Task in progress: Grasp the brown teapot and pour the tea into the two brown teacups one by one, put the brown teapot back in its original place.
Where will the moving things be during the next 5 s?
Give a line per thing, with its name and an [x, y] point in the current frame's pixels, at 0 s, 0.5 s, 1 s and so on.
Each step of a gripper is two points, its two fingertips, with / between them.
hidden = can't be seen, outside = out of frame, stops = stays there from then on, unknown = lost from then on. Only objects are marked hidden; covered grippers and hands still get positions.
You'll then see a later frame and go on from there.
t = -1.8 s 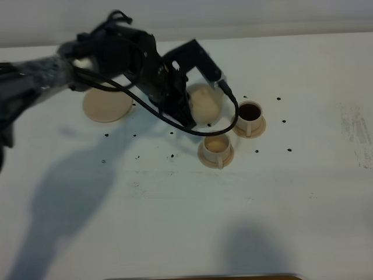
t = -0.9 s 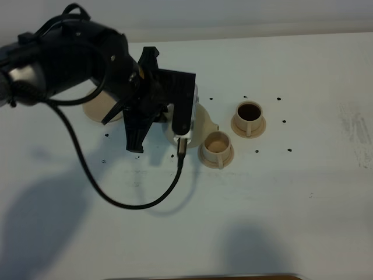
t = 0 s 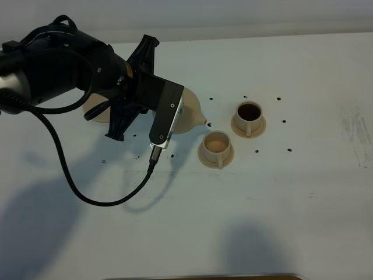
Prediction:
brown teapot: [178, 110] [185, 114] [187, 116] [193, 117] [193, 116] [198, 110] [201, 108] [203, 106] [205, 104] stops
black robot gripper: [155, 98]/[152, 104] [163, 100]/[160, 106] [168, 99]/[164, 105] [177, 98]/[172, 103] [179, 95]/[174, 100] [187, 91]/[182, 95] [190, 89]/[185, 94] [192, 88]/[187, 92] [194, 87]/[189, 91] stops

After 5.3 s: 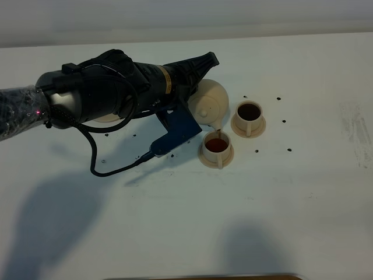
brown teapot: [207, 102] [210, 103] [207, 109] [207, 109] [208, 108] [210, 106] [210, 105] [213, 106] stops
black robot gripper: [197, 85]/[192, 89] [199, 86]/[194, 90] [197, 92]/[191, 96] [197, 93]/[192, 97] [198, 92]/[193, 96] [200, 91]/[194, 95] [200, 90]/[195, 94] [202, 92]/[197, 96] stops

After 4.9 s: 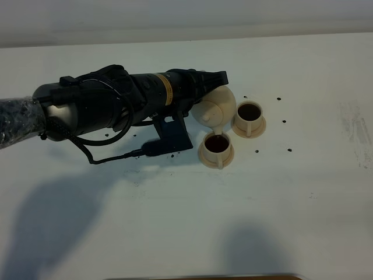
brown teapot: [214, 107] [212, 107] [209, 107] [198, 99] [176, 79] [150, 76] [133, 85] [149, 109] [176, 137] [174, 129] [120, 114]
black robot gripper: [202, 92]/[197, 96] [199, 92]/[194, 96] [194, 92]/[190, 97] [180, 87]/[177, 93] [154, 78]/[155, 85] [128, 84]/[132, 89] [113, 99]/[119, 103] [129, 124]/[135, 128] [155, 151]/[161, 156] [151, 143]/[157, 147] [98, 129]/[105, 132]

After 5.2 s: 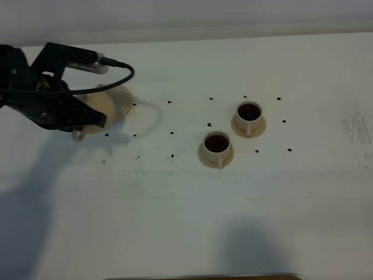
brown teapot: [94, 112] [80, 104] [86, 101] [92, 99] [98, 96] stops
black robot gripper: [74, 127]/[81, 129] [62, 121]/[69, 123] [69, 118]/[76, 120] [75, 115]/[82, 117] [81, 112]/[88, 114] [84, 113]/[91, 115] [81, 112]/[94, 115] outside outside outside outside

